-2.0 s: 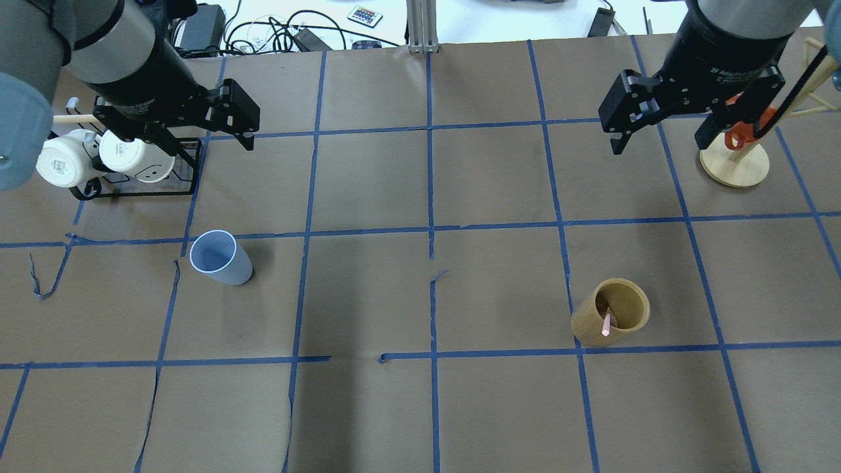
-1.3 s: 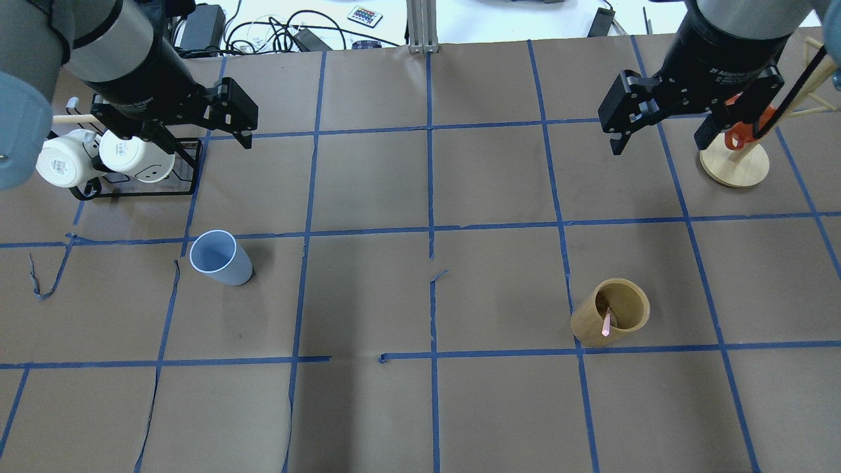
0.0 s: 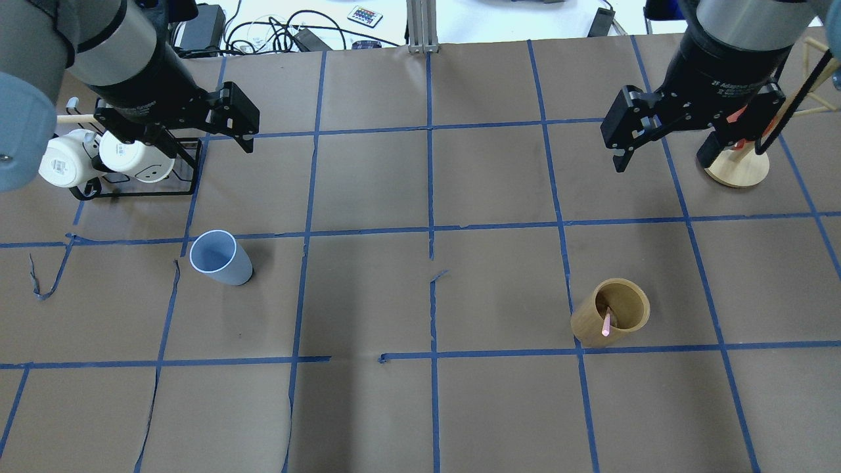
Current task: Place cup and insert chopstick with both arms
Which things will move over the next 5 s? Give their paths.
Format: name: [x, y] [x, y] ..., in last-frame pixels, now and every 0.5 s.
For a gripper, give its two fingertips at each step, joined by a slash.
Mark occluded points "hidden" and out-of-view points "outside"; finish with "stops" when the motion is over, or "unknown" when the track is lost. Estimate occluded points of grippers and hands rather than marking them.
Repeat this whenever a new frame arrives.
light blue cup: [221, 258] [221, 258] [221, 258] [221, 258] [222, 252] [225, 243] [270, 217] [350, 204] [407, 199] [422, 202] [423, 196]
pink chopstick: [606, 323] [606, 323] [606, 323] [606, 323] [606, 323] [606, 323] [604, 324] [598, 321] [601, 311] [610, 297] [618, 271]
robot's left gripper: [179, 152]/[248, 146] [152, 178]/[217, 170] [152, 230]/[206, 227] [165, 253]/[215, 250] [180, 258]/[219, 255] [205, 258]/[208, 257] [240, 217]/[243, 217] [332, 215]/[335, 214] [398, 208]/[400, 207] [404, 210]/[408, 208] [388, 191]/[419, 180]
robot's right gripper: [621, 166]/[699, 163] [643, 192]/[718, 196] [609, 237]/[676, 256] [584, 299]/[646, 324] [586, 321]/[634, 342] [587, 325]/[614, 339] [587, 327]/[609, 338] [589, 323]/[594, 327] [593, 312]/[598, 315] [610, 300]/[616, 303] [618, 265]/[624, 269]

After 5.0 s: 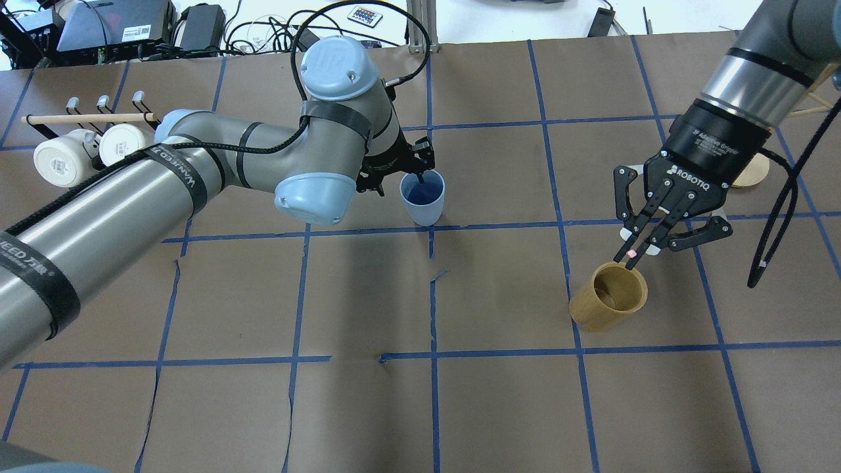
pink chopstick: [619, 269] [597, 219] [530, 146] [474, 125] [428, 123] [427, 137] [426, 150] [411, 179] [402, 194] stops
robot's left gripper: [383, 189]/[416, 178] [291, 139]/[347, 135] [199, 106]/[267, 102] [159, 91]/[231, 87] [156, 106]/[229, 104] [158, 109]/[230, 109] [174, 116]/[246, 111] [174, 117]/[247, 110] [173, 117]/[246, 110] [171, 112]/[244, 106] [168, 111]/[242, 104]
robot's right gripper: [618, 263]/[624, 266] [594, 221]/[600, 226] [523, 132]/[527, 138] [443, 67]/[444, 72] [418, 97]/[420, 102] [418, 111]/[419, 116] [418, 120]/[420, 125] [419, 101]/[428, 136] [455, 88]/[476, 140] [525, 104]/[573, 143] [594, 126]/[663, 132]

